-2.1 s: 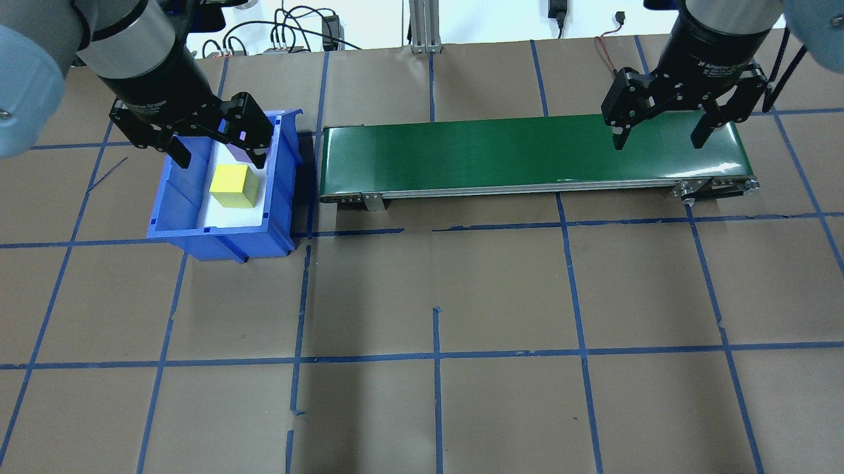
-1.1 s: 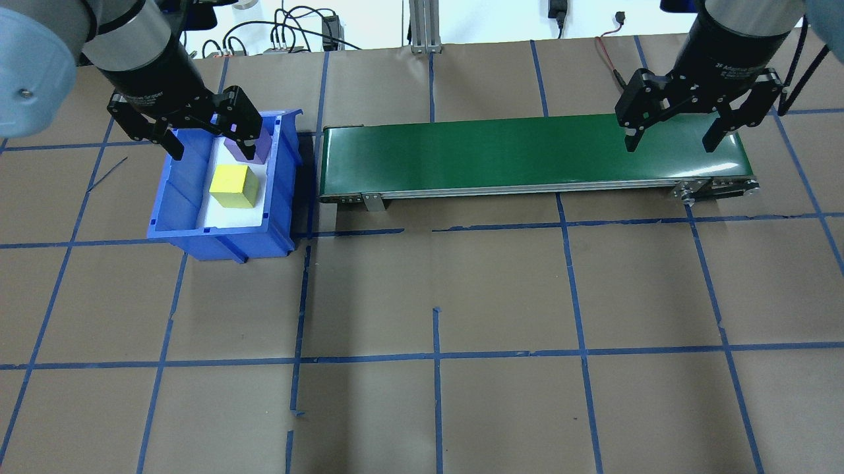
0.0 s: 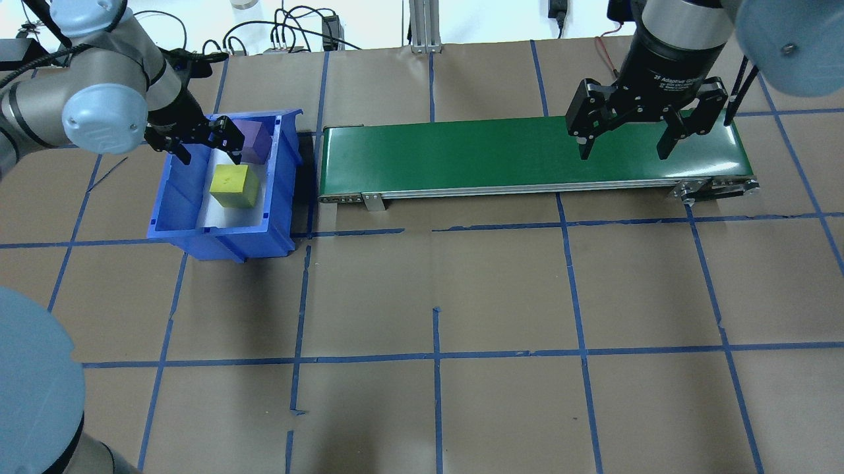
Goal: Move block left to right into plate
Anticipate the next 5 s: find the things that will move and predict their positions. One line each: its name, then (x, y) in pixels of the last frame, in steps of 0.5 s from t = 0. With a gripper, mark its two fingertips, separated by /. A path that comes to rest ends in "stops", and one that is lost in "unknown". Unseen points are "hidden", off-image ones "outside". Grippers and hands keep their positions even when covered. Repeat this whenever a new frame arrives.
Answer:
yellow block: (233, 186) (233, 186) (233, 186) (229, 174) (240, 136) (283, 125) (345, 142) (374, 150) (389, 148) (406, 147) (424, 146)
robot's left gripper: (189, 160)/(237, 160) (206, 175)/(249, 176) (224, 186)/(250, 186) (225, 179)/(247, 180) (214, 134)/(239, 134) (295, 111)/(321, 112) (356, 139)/(382, 139) (349, 145)/(395, 144) (348, 120)/(397, 117) (275, 98)/(322, 94) (219, 103)/(264, 101)
robot's right gripper: (585, 154)/(658, 155) (585, 155)/(659, 155) (588, 155)/(661, 155) (591, 155)/(664, 155) (594, 154)/(667, 153) (594, 153)/(667, 151) (594, 153)/(667, 151) (601, 154)/(674, 151) (603, 155)/(675, 153) (596, 143)/(662, 136) (558, 120)/(616, 123)

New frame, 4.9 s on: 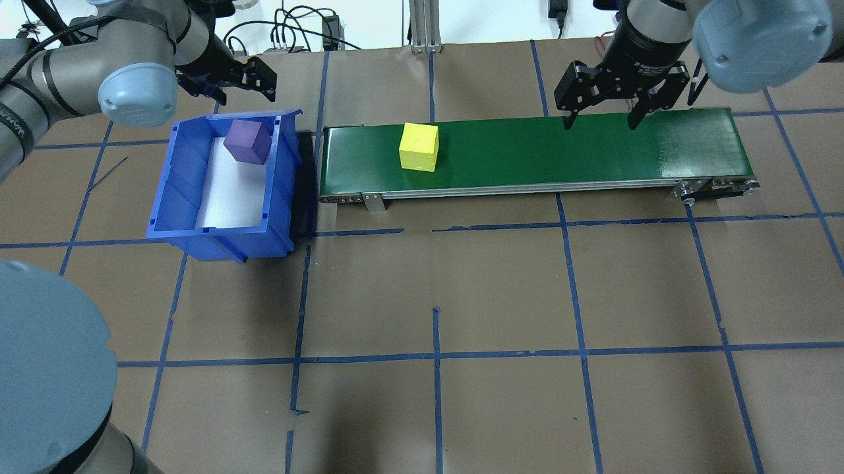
yellow block: (419, 146) (436, 146) (454, 145) (471, 145) (489, 144) (506, 144) (526, 142) (545, 143) (588, 117) (747, 138) hidden
purple block: (248, 141) (248, 141) (247, 141) (244, 138) (231, 123) (251, 117) (325, 134) (350, 148) (370, 150) (388, 149) (404, 149)
robot's left gripper: (228, 100)/(274, 97) (214, 123)/(256, 128) (228, 144)/(260, 149) (237, 144)/(256, 147) (221, 124)/(242, 128) (239, 118)/(264, 121) (315, 136)/(339, 137) (329, 149)/(376, 151) (317, 136)/(366, 139) (275, 117)/(337, 120) (240, 147)/(308, 150)
robot's right gripper: (568, 126)/(629, 126) (537, 120)/(589, 126) (515, 123)/(562, 134) (506, 126)/(551, 139) (502, 131)/(546, 144) (501, 130)/(545, 144) (501, 134)/(544, 148) (525, 150)/(548, 155) (568, 124)/(592, 125) (713, 140)/(744, 132) outside

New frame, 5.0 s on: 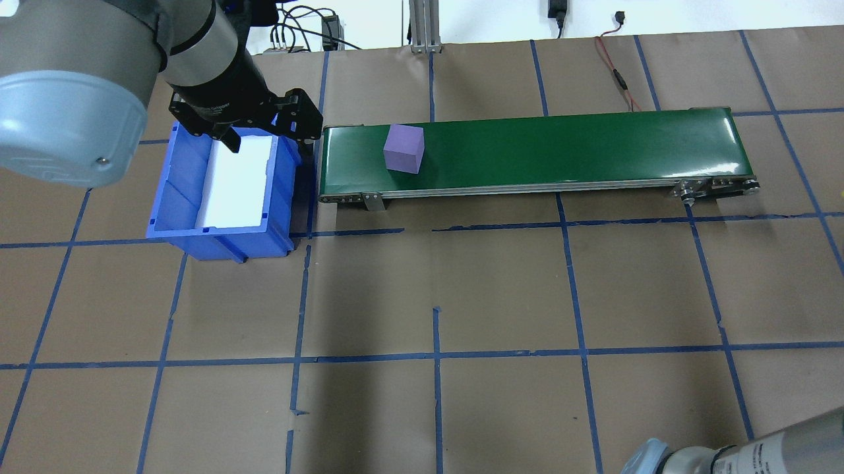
purple block: (404, 149) (421, 148) (439, 147) (456, 146) (472, 145) (488, 144) (506, 144) (524, 143) (541, 142) (558, 141) (576, 141)
robot's left gripper: (240, 147)/(308, 150) (221, 159)/(289, 160) (206, 158)/(276, 157) (188, 162)/(261, 162) (179, 164)/(252, 166) (183, 170)/(254, 173) (180, 169)/(251, 172) (144, 154)/(216, 151) (160, 157)/(232, 155) (162, 158)/(234, 157) (172, 158)/(242, 158)
robot's right gripper: outside outside outside outside outside outside outside outside (770, 209)/(826, 209) (650, 164)/(702, 171) (611, 147)/(658, 162)

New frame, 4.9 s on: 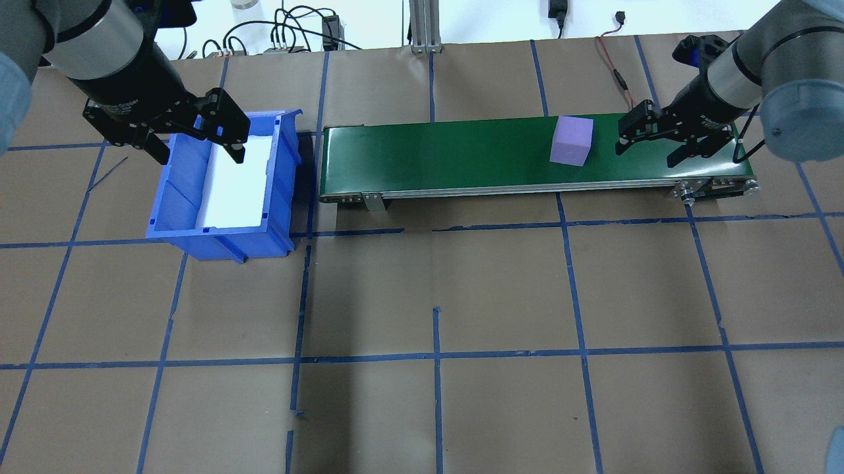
purple block: (571, 141) (589, 140) (606, 138) (618, 138) (635, 133) (689, 121) (778, 154) (843, 187) hidden hidden hidden
robot's right gripper: (618, 152)/(667, 164) (602, 136)/(645, 156) (597, 129)/(637, 153) (596, 128)/(630, 147) (611, 137)/(631, 143) (661, 121)/(684, 119) (782, 150)/(805, 142) outside outside outside outside

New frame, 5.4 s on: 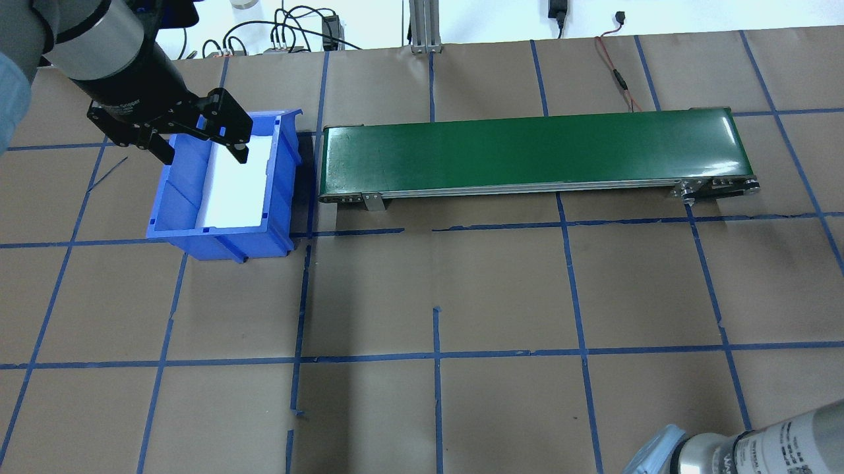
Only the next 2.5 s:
robot's right gripper: outside (831, 199)/outside (778, 172)/outside (674, 168)/(748, 166) (586, 180)/(657, 181) (580, 189)/(651, 190)

